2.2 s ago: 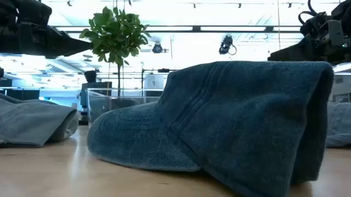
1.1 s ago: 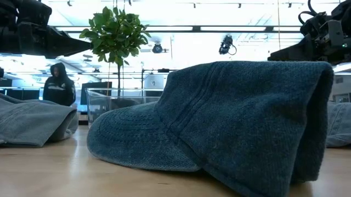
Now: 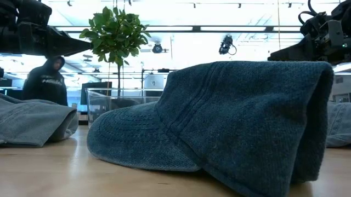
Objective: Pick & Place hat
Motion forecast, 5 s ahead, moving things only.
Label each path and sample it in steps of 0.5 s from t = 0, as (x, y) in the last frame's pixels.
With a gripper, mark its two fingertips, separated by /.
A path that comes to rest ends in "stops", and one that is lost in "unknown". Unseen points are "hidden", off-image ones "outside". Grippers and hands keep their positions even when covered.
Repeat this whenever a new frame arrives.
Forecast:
robot's left gripper: (93, 46)/(90, 45) (93, 46)/(90, 45) (93, 46)/(90, 45) (93, 46)/(90, 45) (93, 46)/(90, 45) (93, 46)/(90, 45) (93, 45)/(90, 37) (93, 48)/(90, 38) (93, 48)/(90, 38) (92, 21)/(88, 11) (103, 34)/(98, 24)
robot's right gripper: (270, 56)/(268, 60) (270, 56)/(268, 60) (270, 56)/(268, 60) (270, 56)/(268, 60) (270, 56)/(268, 60) (270, 56)/(268, 60) (270, 55)/(268, 61) (267, 56)/(266, 62) (281, 19)/(274, 27) (285, 2)/(271, 20) (291, 57)/(277, 72)

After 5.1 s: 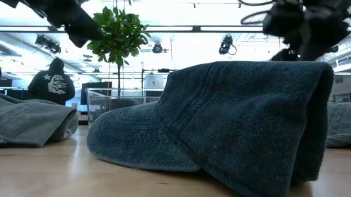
light gray cap: (337, 125) (336, 125) (335, 125) (275, 92) (232, 69) hidden hidden hidden hidden hidden hidden
robot's left gripper: (104, 40)/(98, 30) (106, 45)/(99, 36) (108, 40)/(102, 30) (108, 40)/(102, 30) (108, 40)/(102, 30) (108, 40)/(102, 30) (108, 40)/(101, 31) (110, 36)/(105, 23) (87, 71)/(85, 58) (35, 104)/(41, 98) (20, 67)/(26, 58)
robot's right gripper: (301, 74)/(284, 86) (294, 110)/(277, 112) (278, 109)/(262, 106) (264, 99)/(263, 99) (228, 47)/(229, 47) (245, 86)/(245, 86) (251, 102)/(252, 101) (248, 95)/(251, 93) (206, 60)/(208, 63) (199, 51)/(201, 53) (200, 51)/(201, 54)

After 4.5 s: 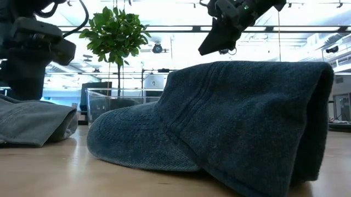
dark blue denim cap: (219, 123) (219, 123) (219, 123) (219, 123) (219, 123) (225, 124) (233, 125) (237, 126) stops
gray cap: (29, 121) (28, 123) (27, 125) (49, 111) (86, 87) (108, 75) (126, 66) (138, 60) (141, 59) (171, 59) (221, 58)
robot's left gripper: (35, 104)/(41, 98) (20, 67)/(26, 58) outside (19, 115)/(19, 114) (94, 54)/(94, 54) (120, 55)/(120, 55) (131, 44)/(131, 44) (140, 35)/(139, 35) (140, 35)/(140, 35) (134, 41)/(134, 40) (131, 45)/(132, 42)
robot's right gripper: (199, 51)/(201, 53) (200, 51)/(201, 54) (201, 53)/(202, 55) (200, 52)/(201, 54) (197, 33)/(195, 37) outside/(181, 2) (149, 28)/(144, 30) (147, 49)/(143, 49) (151, 58)/(151, 58) (182, 75)/(182, 75) (252, 45)/(253, 45)

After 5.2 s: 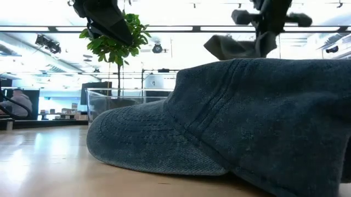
gray cap: (241, 58) hidden hidden hidden hidden (228, 88) (229, 86) (240, 85) hidden (252, 76) hidden
robot's left gripper: (131, 46)/(132, 42) (129, 47)/(129, 44) (122, 52)/(122, 50) (122, 52)/(122, 49) (122, 52)/(122, 49) (126, 49)/(126, 46) (128, 47)/(129, 44) (128, 47)/(129, 44) (129, 47)/(129, 43) (132, 44)/(132, 40) (132, 43)/(133, 40)
robot's right gripper: (257, 51)/(258, 51) (262, 95)/(263, 95) (268, 80)/(269, 80) (270, 86)/(272, 86) (248, 84)/(250, 85) (237, 82)/(238, 83) (238, 82)/(240, 83) (246, 81)/(248, 82) (261, 88)/(263, 89) (262, 70)/(264, 71) (268, 92)/(271, 92)

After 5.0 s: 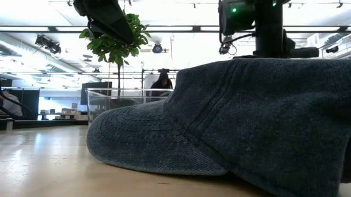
dark blue denim cap: (237, 126) (237, 126) (237, 126) (237, 126) (237, 126) (237, 126) (237, 126) (237, 126) (237, 126) (228, 126) (181, 127)
robot's left gripper: (132, 43)/(133, 40) (132, 43)/(133, 40) (132, 43)/(133, 40) (132, 43)/(133, 40) (132, 44)/(133, 40) (132, 43)/(133, 40) (132, 43)/(133, 39) (140, 37)/(141, 32) (129, 43)/(130, 38) (145, 44)/(147, 29) (192, 92)/(198, 80)
robot's right gripper: (268, 92)/(271, 92) (260, 102)/(263, 102) (262, 102)/(267, 102) (255, 104)/(270, 103) (244, 79)/(265, 79) (233, 70)/(254, 70) (221, 66)/(230, 62) (254, 62)/(242, 62) (226, 44)/(220, 51) (228, 36)/(218, 48) (257, 34)/(240, 48)

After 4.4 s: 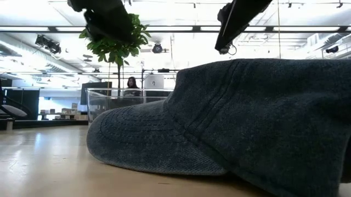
dark blue denim cap: (237, 126) (190, 127) (143, 128) (105, 129) (123, 116) (142, 44) (136, 59) (131, 84) (134, 90) (132, 99) (131, 108)
robot's left gripper: (133, 44)/(133, 33) (191, 74)/(197, 56) (157, 122)/(155, 120) (130, 74)/(128, 61) (137, 105)/(138, 105) (146, 34)/(146, 33) (141, 53)/(142, 53) (132, 77)/(133, 77) (138, 76)/(138, 76) (136, 84)/(137, 84) (127, 92)/(130, 93)
robot's right gripper: (228, 39)/(219, 49) (251, 38)/(236, 50) (272, 27)/(248, 42) (264, 26)/(244, 42) (263, 26)/(246, 42) (268, 30)/(250, 45) (268, 29)/(250, 45) (265, 27)/(247, 43) stops

